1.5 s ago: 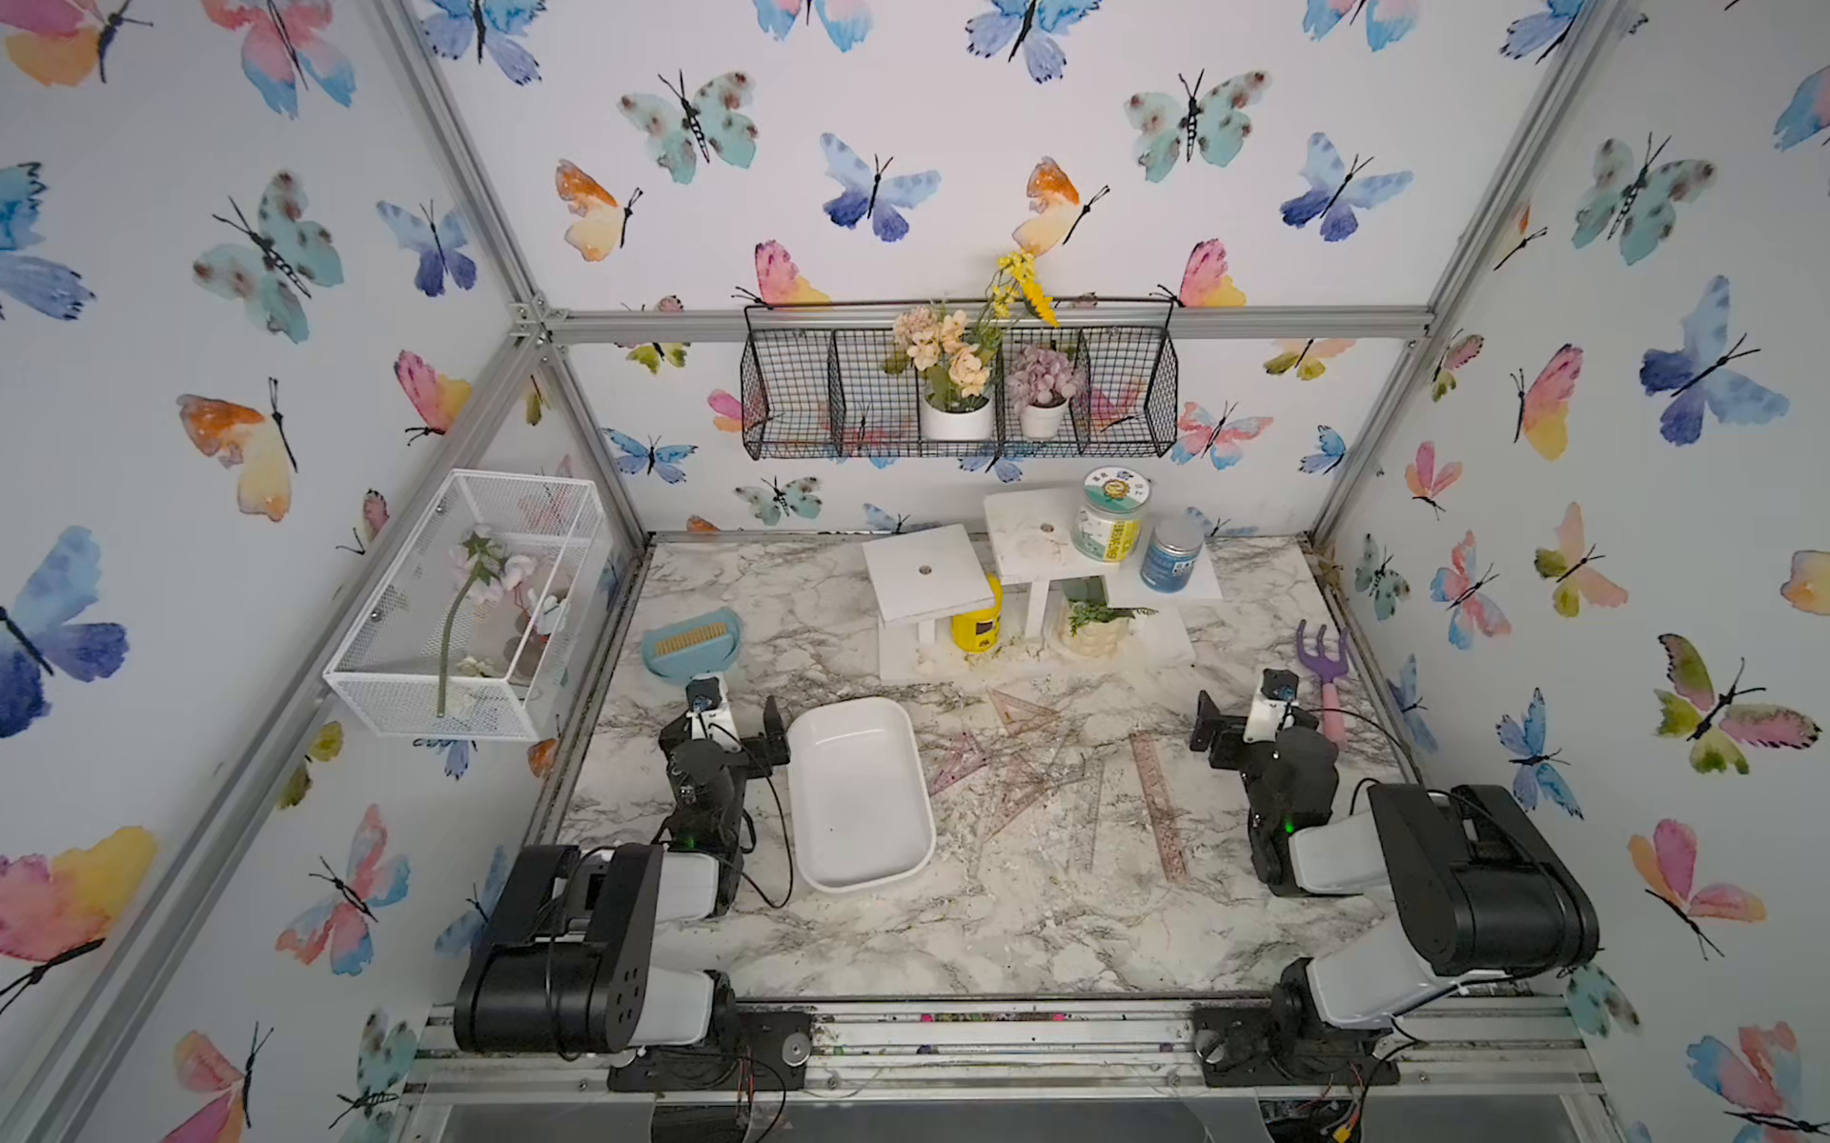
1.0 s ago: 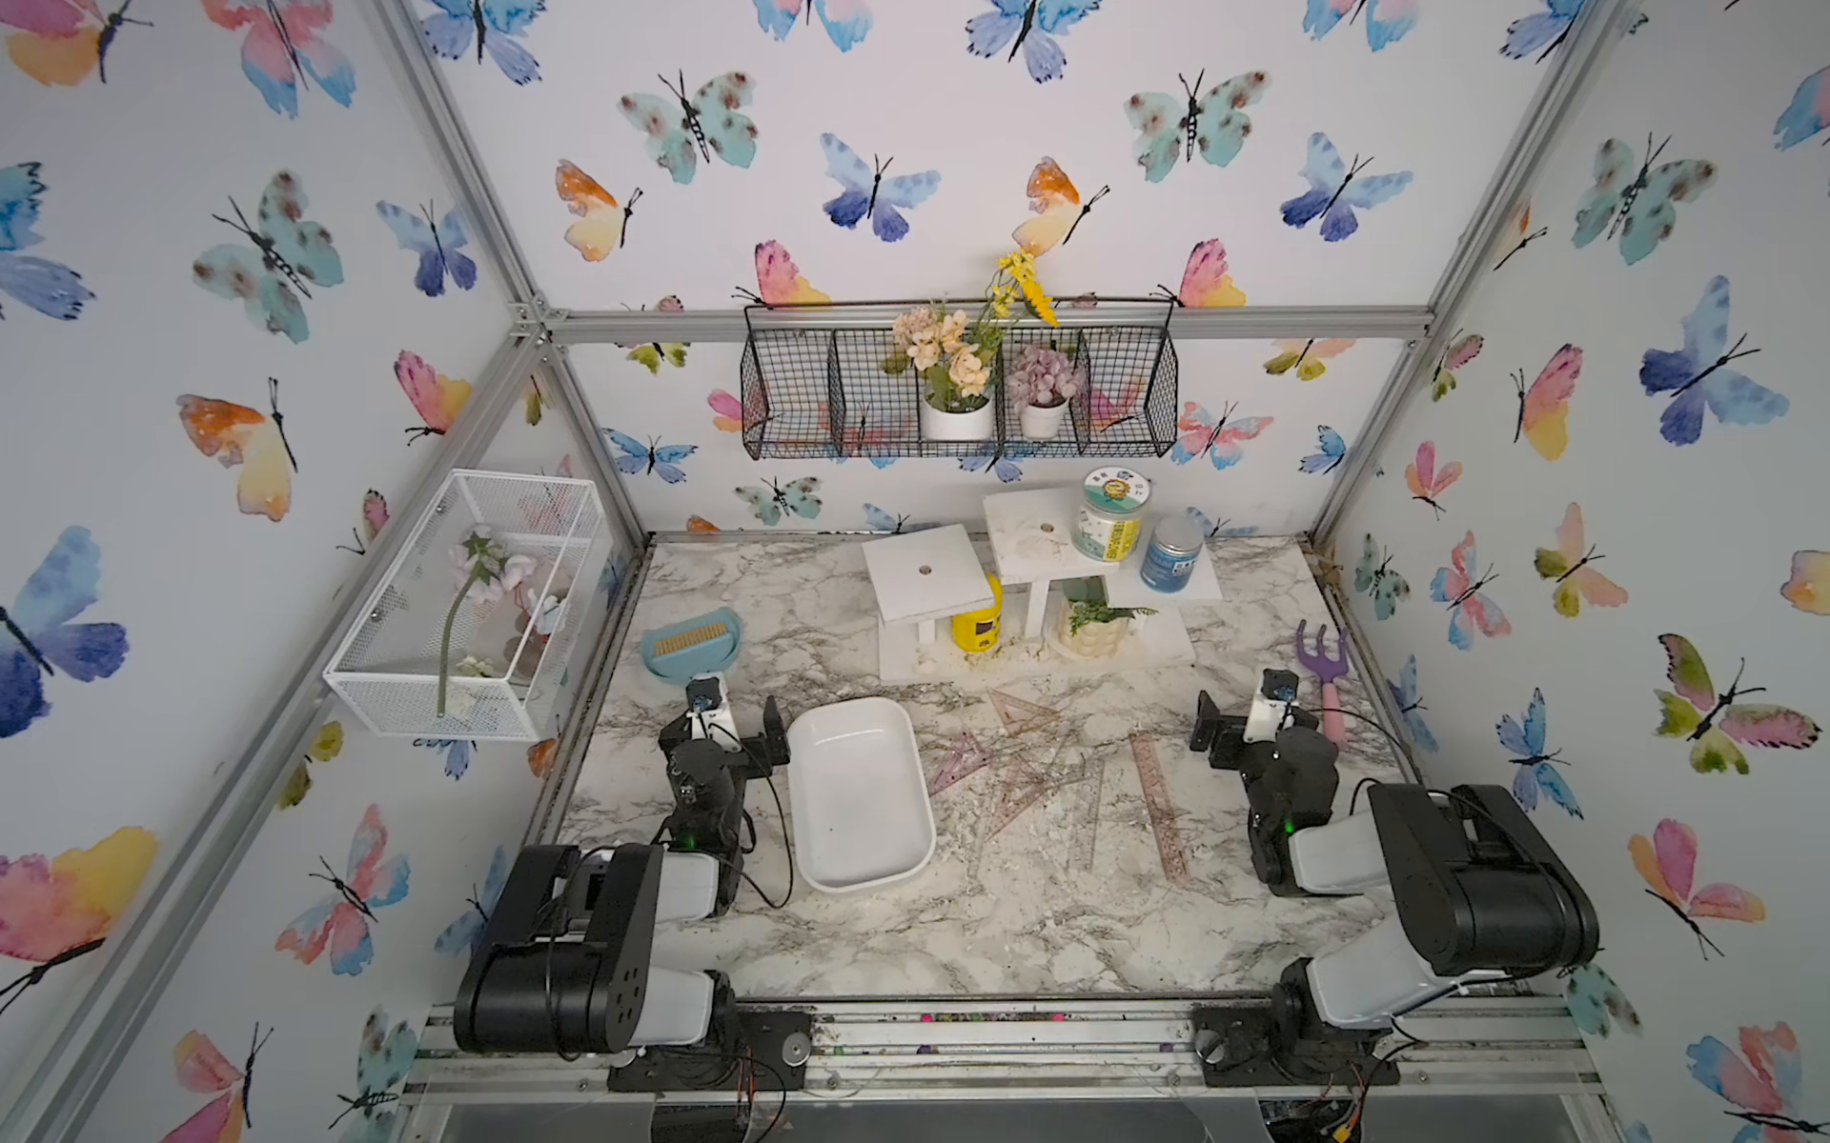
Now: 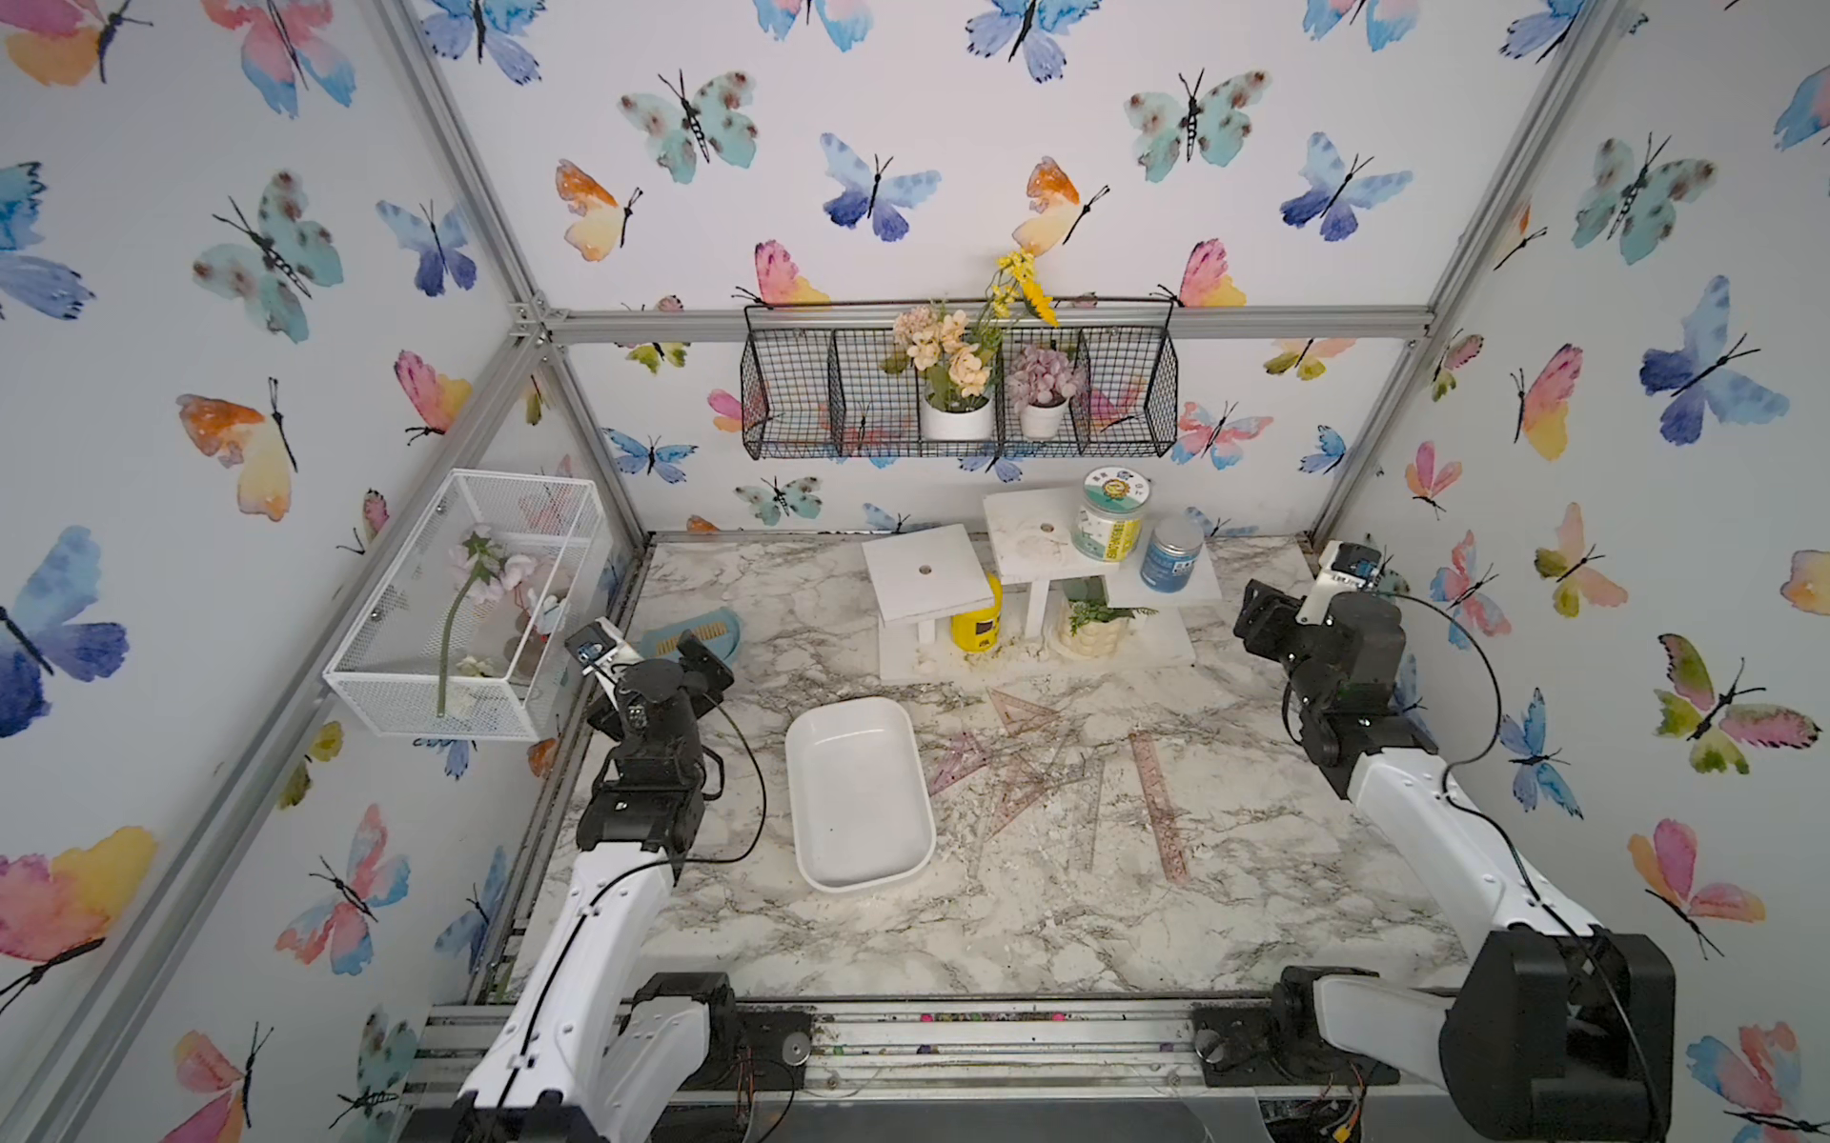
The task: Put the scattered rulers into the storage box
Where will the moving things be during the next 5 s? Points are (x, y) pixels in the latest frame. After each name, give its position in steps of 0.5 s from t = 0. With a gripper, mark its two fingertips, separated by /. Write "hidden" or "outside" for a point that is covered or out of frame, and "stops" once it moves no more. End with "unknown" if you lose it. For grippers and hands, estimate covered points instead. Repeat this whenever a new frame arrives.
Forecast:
left gripper: (635, 649)/(695, 632) (762, 699)/(800, 676) (888, 750)/(905, 721) (1015, 800)/(1009, 766) (1024, 812)/(1015, 780) stops
right gripper: (1250, 580)/(1307, 594) (1211, 645)/(1254, 643) (1173, 710)/(1202, 692) (1135, 774)/(1149, 740) (1143, 795)/(1164, 770) (1139, 804)/(1171, 790) (1138, 806)/(1174, 798) (1139, 807)/(1174, 802) (1140, 808)/(1171, 805) (1146, 809)/(1164, 806) (1154, 797)/(1166, 794)

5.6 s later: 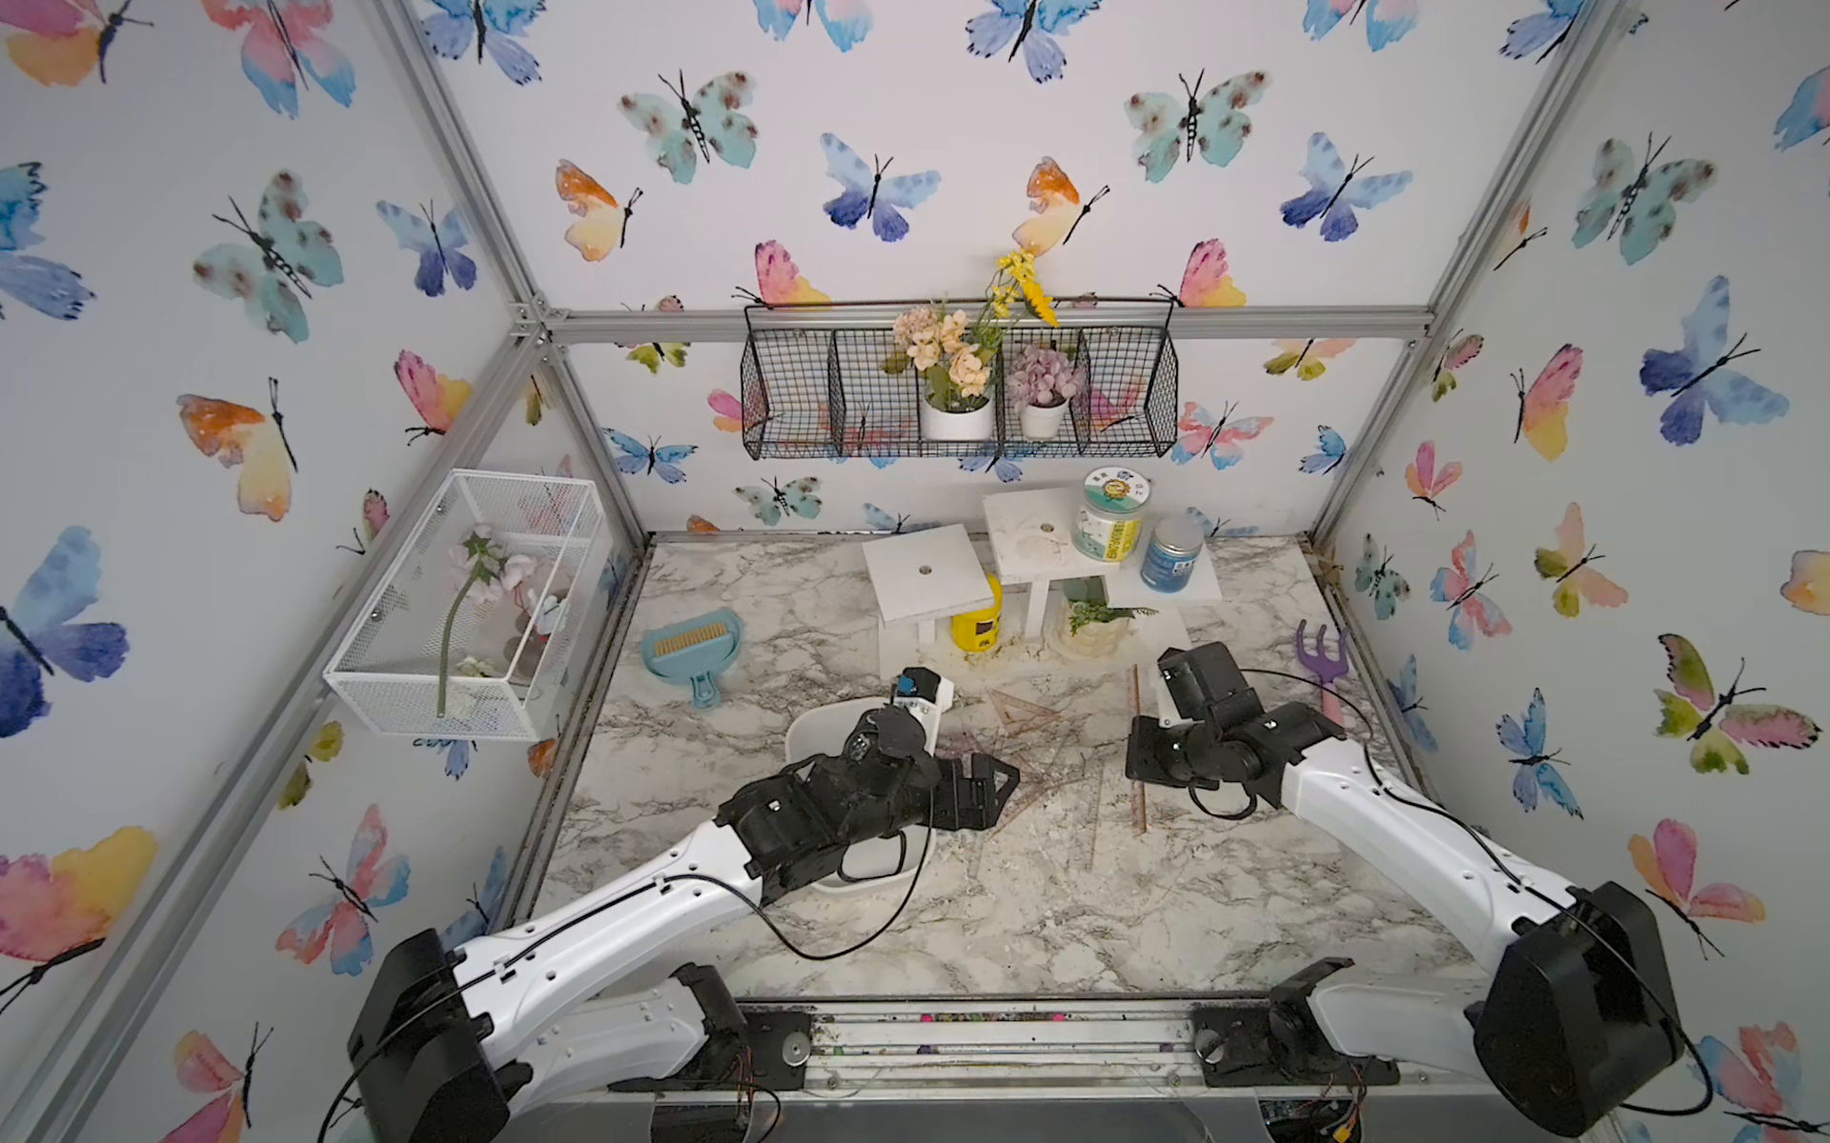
pink straight ruler: (1138, 749) (1024, 746) (920, 754) (872, 774) (859, 795) (854, 804) stops
left gripper: (1012, 797)/(1015, 766) (892, 763)/(898, 726) (855, 772)/(858, 737) (843, 772)/(844, 738) (841, 776)/(841, 742) (840, 781)/(843, 746) (836, 785)/(839, 750) (850, 775)/(856, 744) (877, 771)/(885, 743) (917, 786)/(922, 759) (957, 801)/(959, 775)
right gripper: (1132, 766)/(1141, 760) (1018, 757)/(1026, 752) (913, 767)/(922, 761) (864, 779)/(873, 773) (851, 805)/(863, 799) (848, 817)/(861, 811) (838, 813)/(865, 805) (902, 785)/(923, 764) (974, 768)/(988, 739) (1004, 791)/(1028, 772) (1035, 813)/(1068, 804)

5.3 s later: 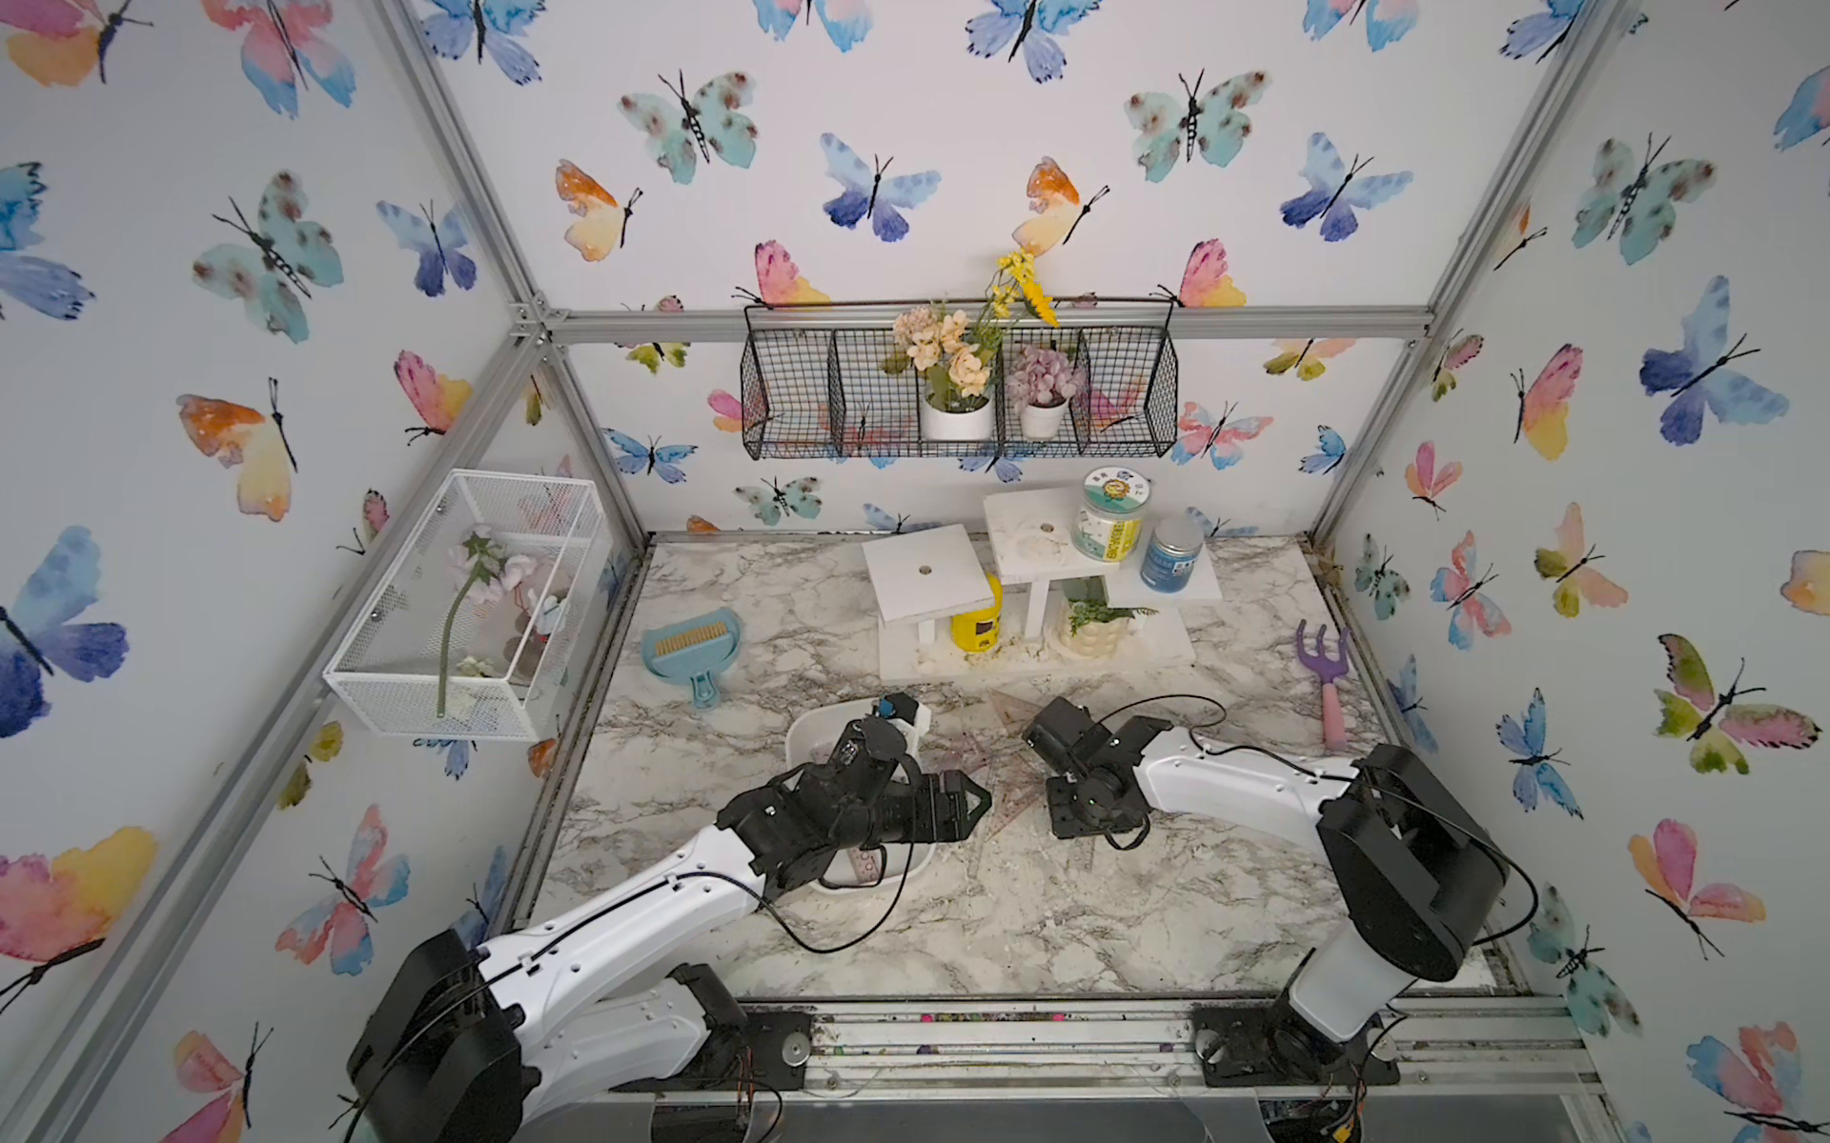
right gripper: (1055, 829)/(1095, 826) (1057, 830)/(1097, 827) (1063, 825)/(1103, 822) (1061, 832)/(1101, 829) (1061, 832)/(1098, 829) (1065, 834)/(1100, 831) (1093, 844)/(1126, 841) (1110, 843)/(1144, 840) (1108, 843)/(1142, 840) (1104, 846)/(1132, 843) (1104, 842)/(1115, 839)

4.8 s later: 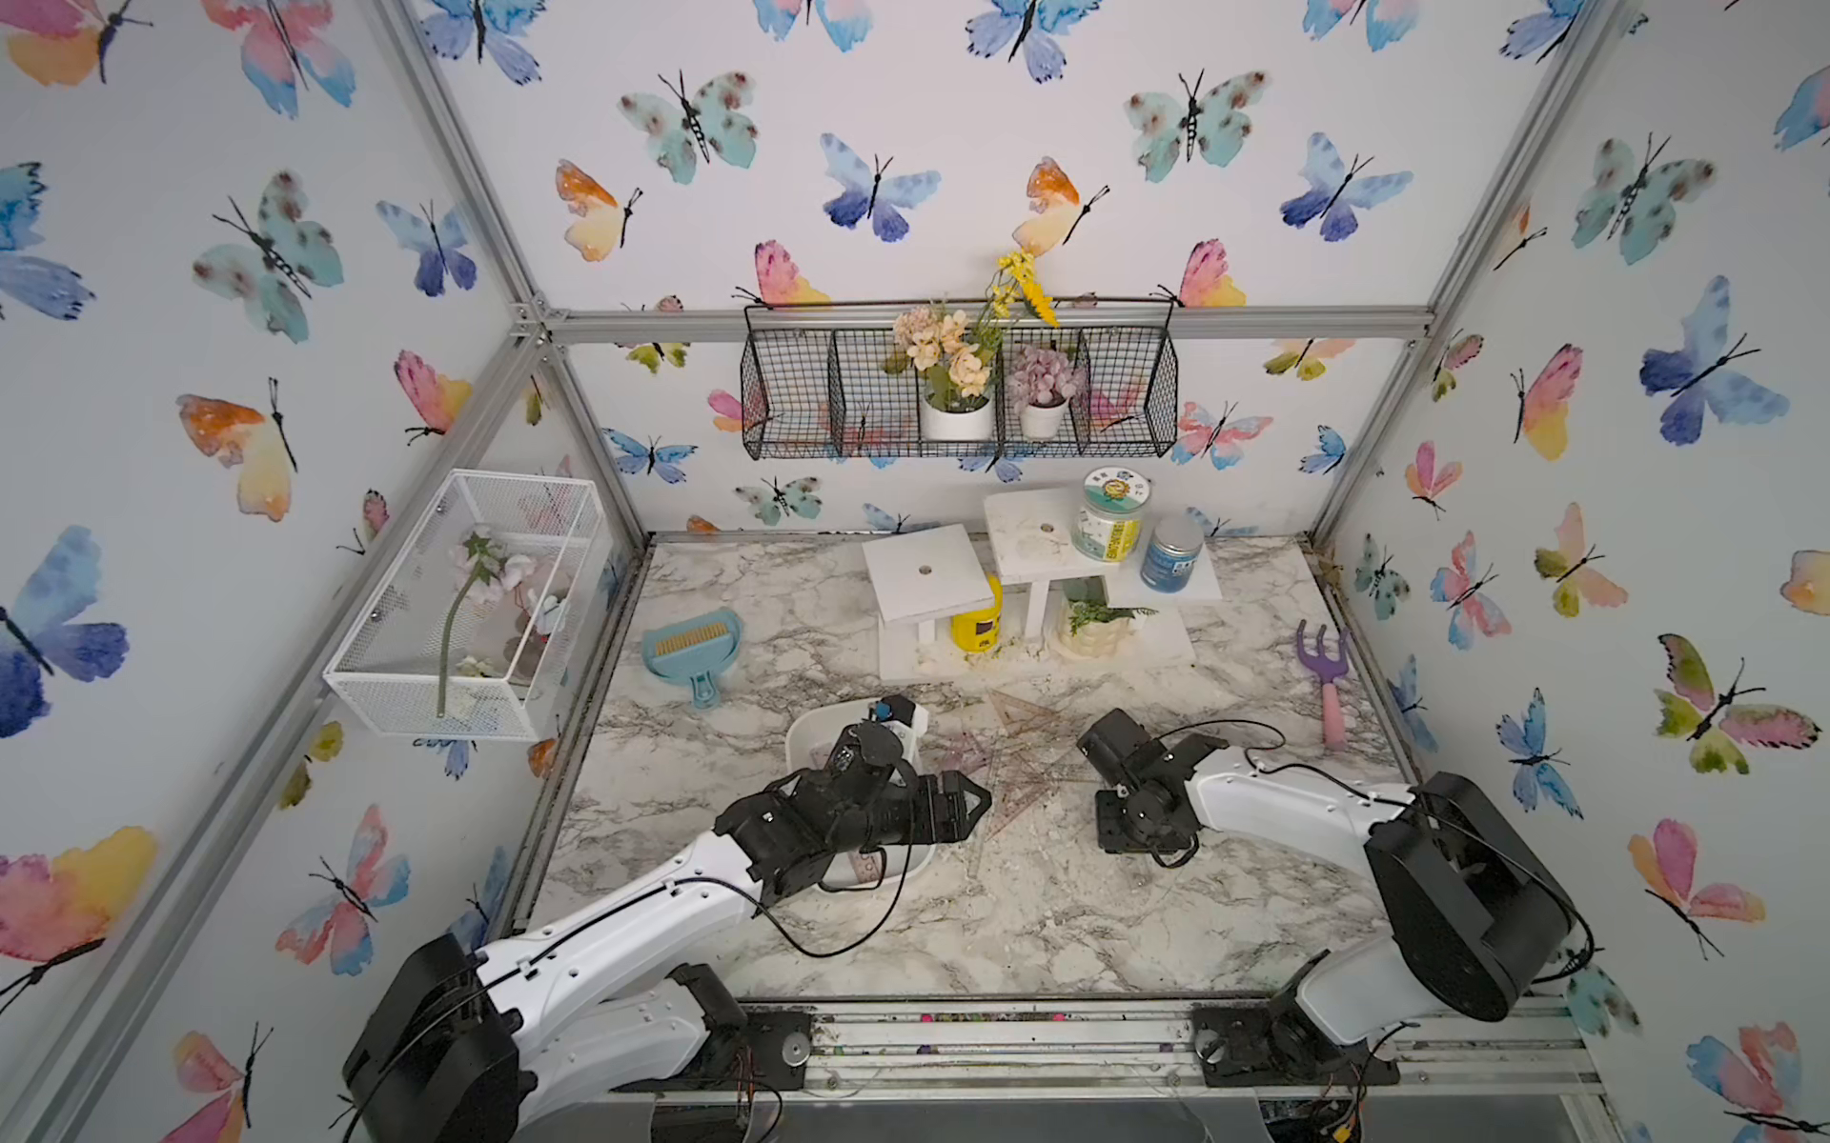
clear straight ruler: (1112, 823) (1106, 814) (1050, 777) (962, 732) (894, 787) (878, 803) stops
left gripper: (984, 812)/(987, 786) (984, 813)/(985, 788) (934, 791)/(938, 762) (857, 755)/(865, 721) (843, 769)/(852, 734) (844, 768)/(853, 734) (883, 766)/(892, 735) (943, 777)/(952, 745) (972, 789)/(986, 760) (968, 804)/(996, 787) (958, 806)/(998, 809)
right gripper: (1104, 846)/(1124, 843) (1102, 836)/(1112, 833) (1045, 797)/(1053, 793) (953, 746)/(962, 740) (888, 791)/(901, 784) (878, 777)/(900, 759) (952, 759)/(964, 728) (1037, 774)/(1046, 738) (1070, 787)/(1079, 750) (1077, 794)/(1084, 758) (1081, 806)/(1084, 772)

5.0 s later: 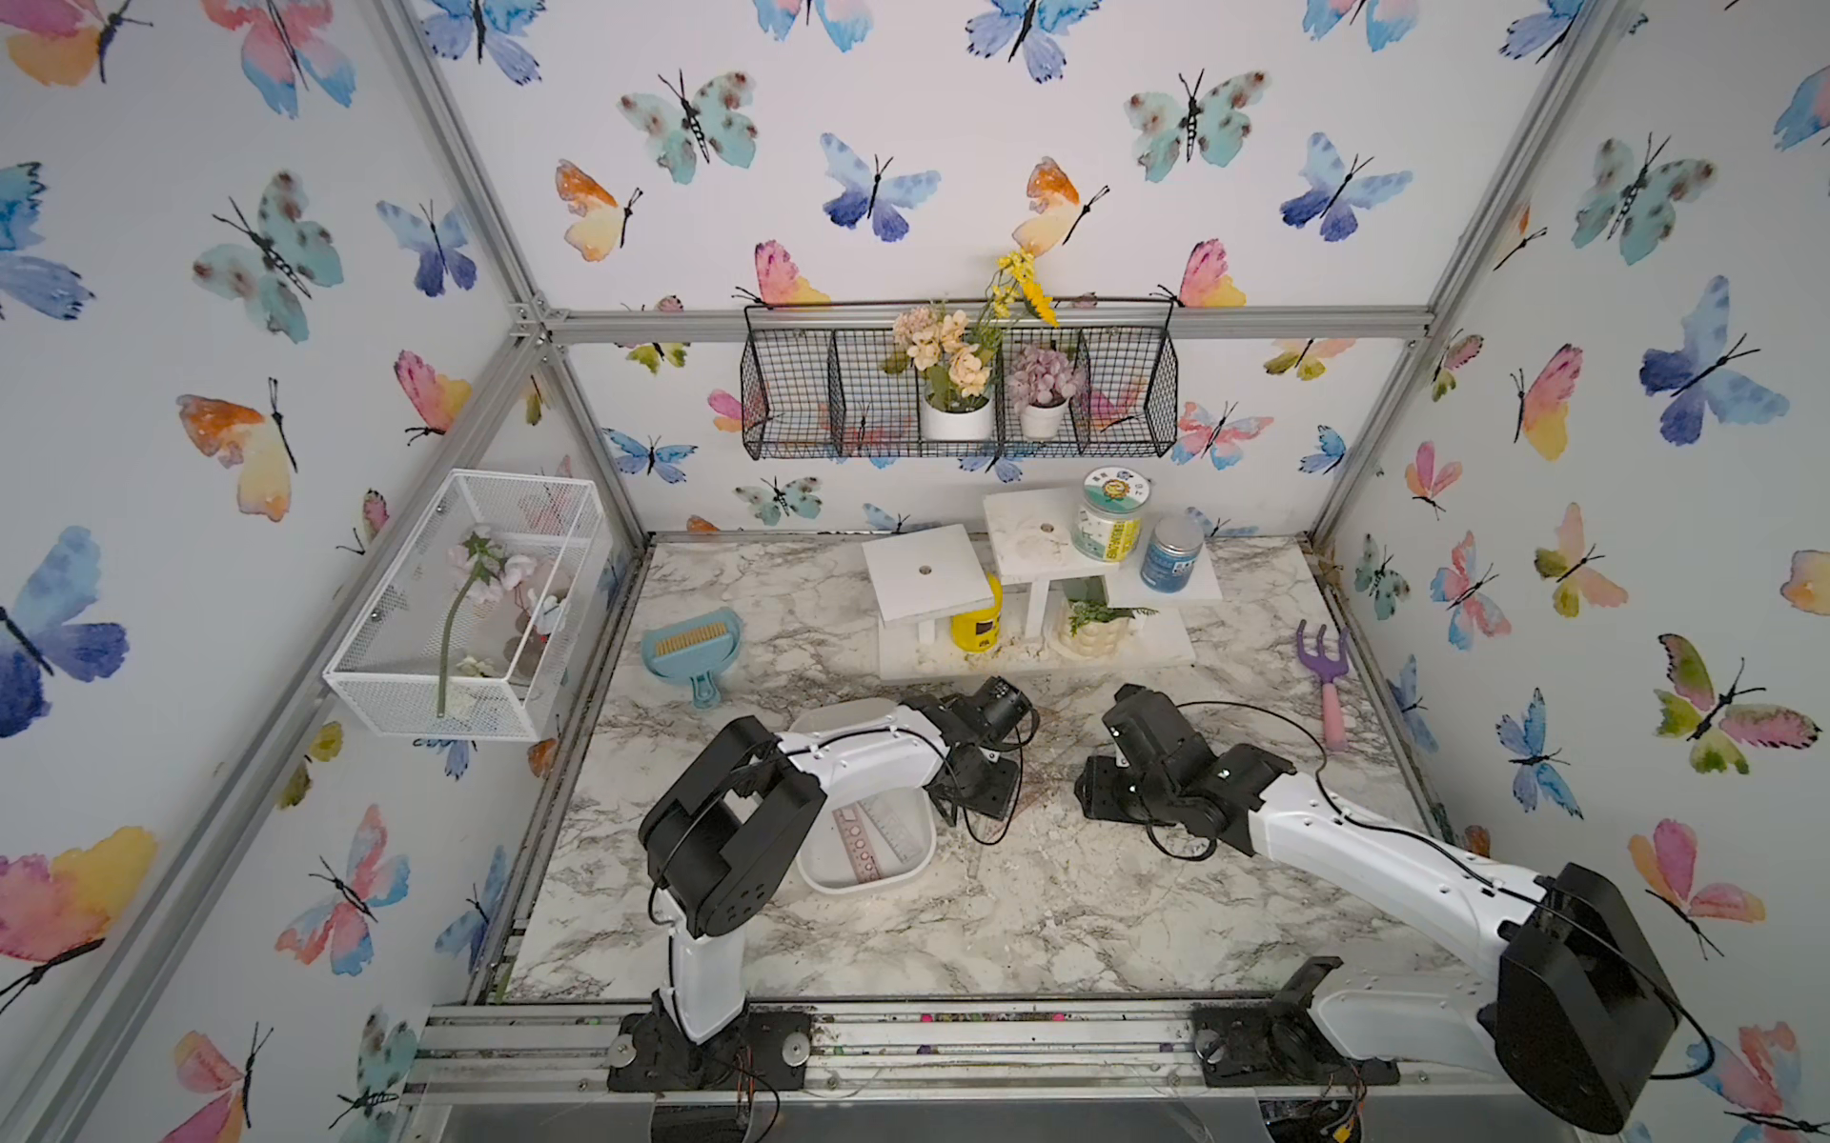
long transparent ruler: (975, 809) (975, 809) (975, 809) (976, 808) (979, 805) (983, 800) (990, 779) (962, 748) (942, 754) (922, 767) (866, 783)
left gripper: (958, 806)/(998, 809) (956, 804)/(996, 810) (955, 803)/(995, 812) (960, 804)/(992, 811) (970, 806)/(986, 809) (978, 803)/(986, 805) (987, 782)/(995, 785) (965, 751)/(969, 745) (949, 757)/(951, 750) (932, 766)/(932, 760) (873, 778)/(873, 772)
right gripper: (1081, 806)/(1084, 772) (1081, 804)/(1084, 770) (1082, 805)/(1085, 771) (1084, 810)/(1087, 775) (1084, 812)/(1087, 777) (1085, 808)/(1087, 775) (1088, 788)/(1087, 761) (1063, 763)/(1062, 747) (1012, 746)/(1014, 733) (959, 723)/(962, 711) (894, 716)/(897, 704)

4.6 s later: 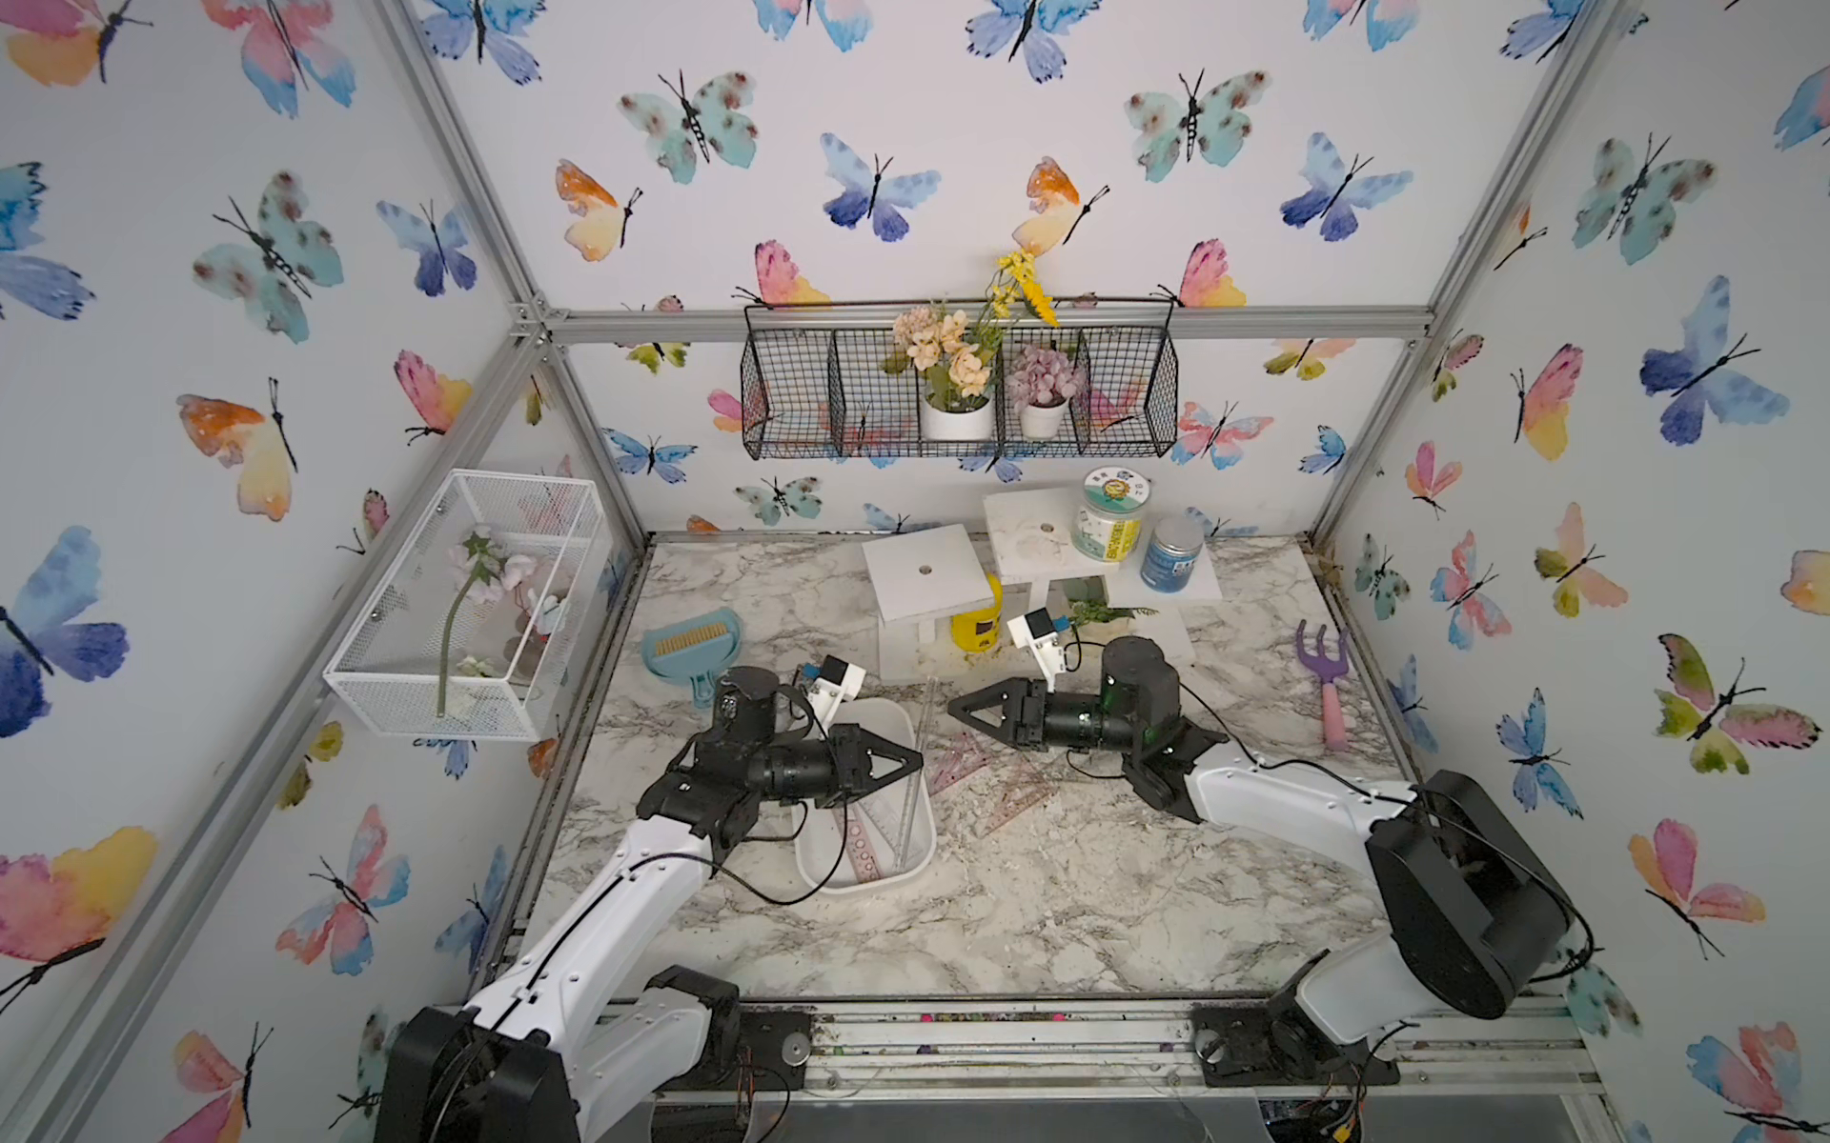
long transparent ruler: (912, 769) (849, 789) (838, 790) (831, 796) stops
left gripper: (924, 763)/(924, 757) (855, 783)/(855, 777) (845, 783)/(845, 777) (836, 787)/(841, 774) (849, 739)/(862, 705) (935, 762)/(946, 728) (991, 788)/(998, 758) (996, 796)/(1002, 768) stops
right gripper: (946, 712)/(949, 700) (875, 717)/(878, 706) (888, 733)/(891, 720) (899, 746)/(902, 732) (940, 730)/(940, 704) (1029, 740)/(1034, 708) (1072, 762)/(1085, 733) (1065, 765)/(1088, 747) (1062, 763)/(1092, 753) (1071, 778)/(1102, 769) (1083, 804)/(1115, 794)

